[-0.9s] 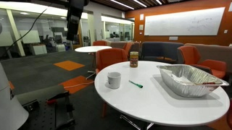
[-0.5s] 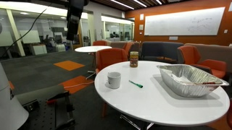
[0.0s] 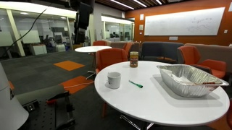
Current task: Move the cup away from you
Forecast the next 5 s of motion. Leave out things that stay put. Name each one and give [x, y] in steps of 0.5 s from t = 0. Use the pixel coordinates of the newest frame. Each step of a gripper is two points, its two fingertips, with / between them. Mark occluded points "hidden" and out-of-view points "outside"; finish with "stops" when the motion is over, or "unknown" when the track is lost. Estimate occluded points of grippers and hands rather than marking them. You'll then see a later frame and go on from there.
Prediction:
white cup: [114, 80] [114, 80] [114, 80] [114, 80] [114, 80] [113, 80] [116, 77] [120, 73] [123, 70] stops
gripper: [81, 43]/[77, 45] [99, 63]/[94, 60] [111, 74]/[106, 69] [116, 80]/[111, 76] [117, 84]/[113, 81] [116, 82]/[115, 81] [119, 76]/[118, 75] [123, 69]/[122, 68] [126, 70]/[125, 70] [130, 68]/[126, 65] [132, 59]/[125, 56]

